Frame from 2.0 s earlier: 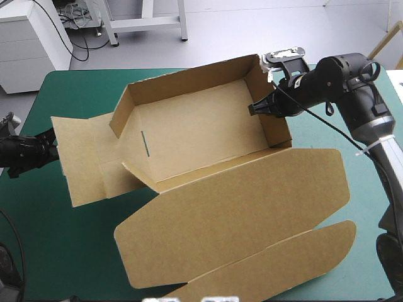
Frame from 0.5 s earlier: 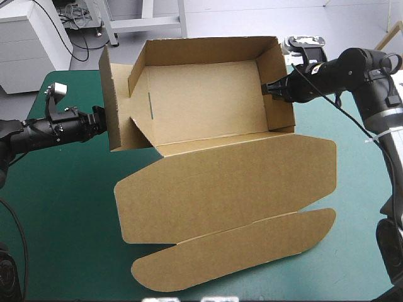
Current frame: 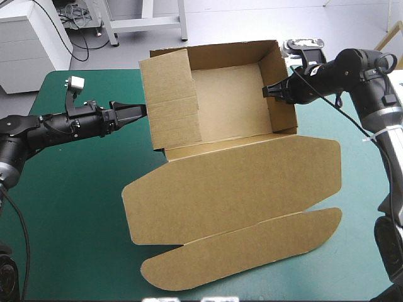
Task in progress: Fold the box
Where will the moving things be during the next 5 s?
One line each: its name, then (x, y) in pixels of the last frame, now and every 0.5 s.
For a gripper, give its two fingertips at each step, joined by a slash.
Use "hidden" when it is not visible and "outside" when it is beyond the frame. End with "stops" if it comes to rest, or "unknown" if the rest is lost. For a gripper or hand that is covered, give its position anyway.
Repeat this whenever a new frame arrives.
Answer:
brown cardboard box: (229, 165) (236, 169) (226, 168) (207, 169) (203, 171) (211, 177) (212, 191) (213, 202) (214, 207) stops
left gripper: (150, 108)/(150, 111) (167, 114)/(168, 119) (172, 123)/(172, 127) (161, 122)/(161, 129) (152, 121)/(147, 131) (150, 126)/(133, 134) (155, 133)/(142, 137) (160, 140)/(149, 141) (161, 146)/(152, 146) (164, 140)/(152, 141) (173, 117)/(149, 118)
right gripper: (273, 95)/(279, 96) (269, 99)/(276, 99) (262, 99)/(269, 100) (245, 104)/(251, 105) (240, 105)/(247, 106) (245, 110)/(252, 111) (250, 122)/(257, 123) (253, 134)/(261, 134) (253, 141)/(261, 141) (249, 139)/(261, 138) (237, 126)/(261, 122)

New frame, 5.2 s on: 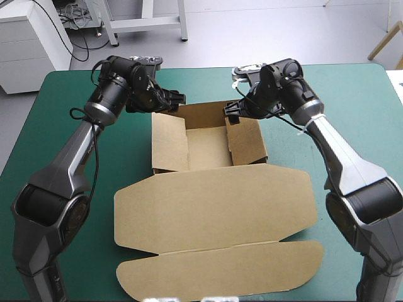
brown cardboard box: (215, 205) (215, 205) (215, 205) (215, 205) (215, 205) (218, 203) (265, 172) (307, 149) (322, 151) (336, 153) (343, 154)
left gripper: (176, 109)/(149, 109) (155, 73)/(150, 95) (112, 123)/(112, 155) (75, 172)/(79, 213) (75, 203)/(81, 243) (75, 218)/(82, 257) (72, 216)/(81, 255) (69, 214)/(79, 253) (65, 213)/(77, 252) (61, 212)/(75, 250) (57, 210)/(73, 248)
right gripper: (233, 121)/(261, 117) (250, 95)/(254, 116) (245, 117)/(261, 125) (240, 138)/(267, 133) (241, 142)/(267, 139) (247, 138)/(263, 136) (306, 114)/(313, 114) (355, 94)/(365, 96) (365, 86)/(380, 89) (375, 78)/(396, 82) (321, 113)/(348, 116)

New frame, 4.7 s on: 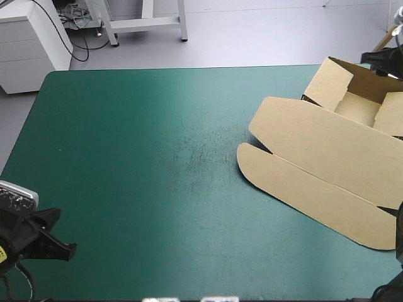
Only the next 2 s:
left gripper: (60, 211)/(74, 249) (58, 213)/(74, 252) (66, 233)/(79, 279) (69, 244)/(82, 293) (68, 244)/(82, 294)
right gripper: (380, 74)/(402, 79) (294, 140)/(319, 149) (310, 180)/(313, 218) (324, 211)/(317, 270) (334, 223)/(325, 286)

